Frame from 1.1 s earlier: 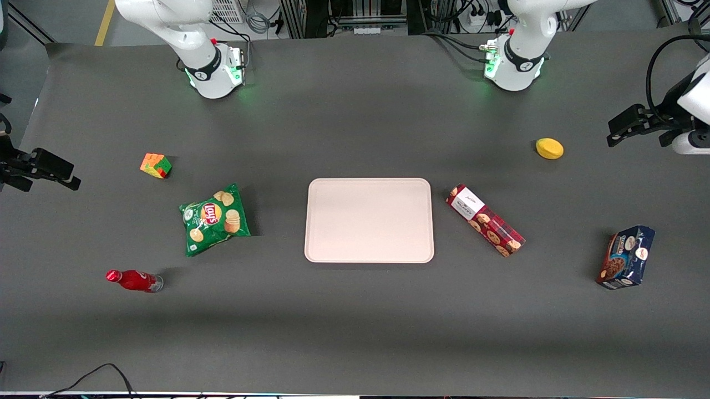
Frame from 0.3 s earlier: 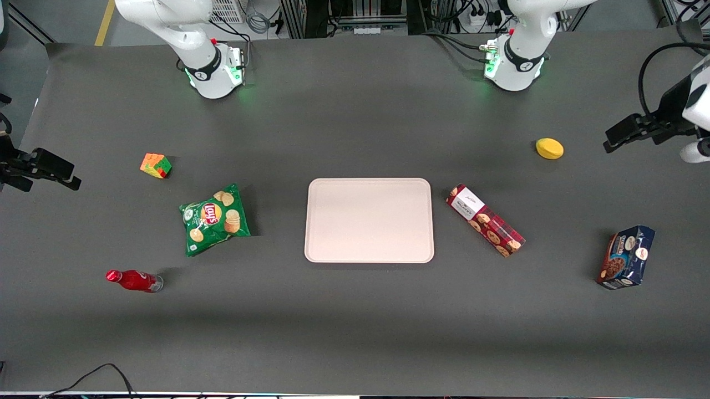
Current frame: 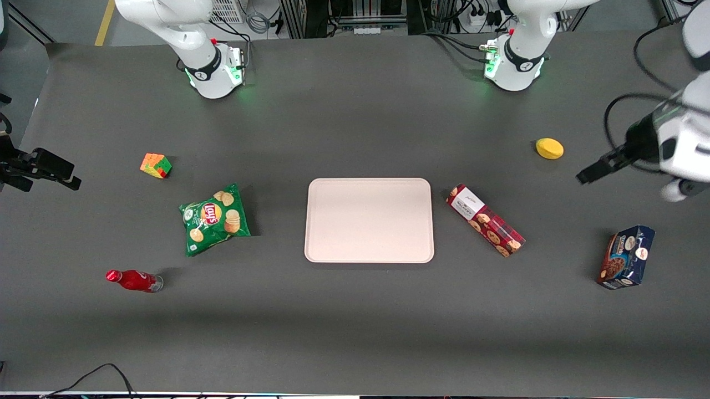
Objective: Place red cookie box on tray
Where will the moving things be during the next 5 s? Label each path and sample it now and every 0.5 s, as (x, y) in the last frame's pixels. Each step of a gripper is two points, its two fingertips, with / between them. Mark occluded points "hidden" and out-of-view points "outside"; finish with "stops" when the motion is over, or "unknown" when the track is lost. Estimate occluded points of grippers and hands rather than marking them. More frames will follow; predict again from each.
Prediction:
red cookie box: (485, 221) (485, 221) (485, 221) (485, 221) (485, 221) (484, 221) (488, 225) (480, 226) (462, 224) (439, 222) (419, 220)
gripper: (579, 180)/(612, 161) (536, 230)/(558, 204) (503, 245)/(522, 221) (487, 233)/(504, 211) (480, 231)/(496, 211) (482, 226)/(489, 217) (483, 231)/(488, 225) (499, 233)/(507, 229) (477, 230)/(487, 229) (432, 223)/(441, 223) (411, 222)/(420, 221)

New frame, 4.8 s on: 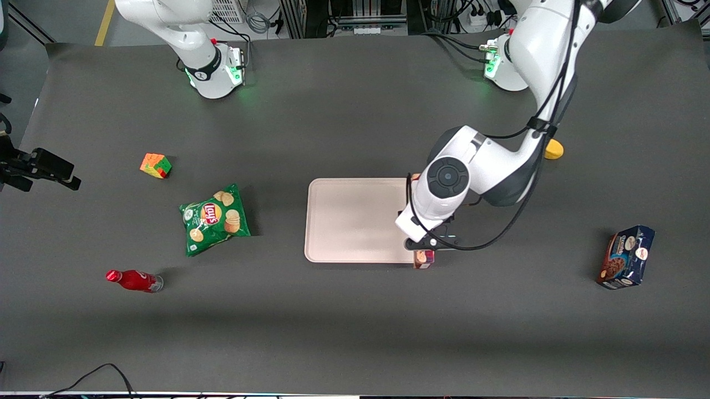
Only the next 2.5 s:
gripper: (418, 224)/(426, 224) (410, 218)/(418, 217) (407, 216)/(416, 215) (400, 216)/(425, 215) (414, 228)/(447, 224) (483, 220)/(523, 217)

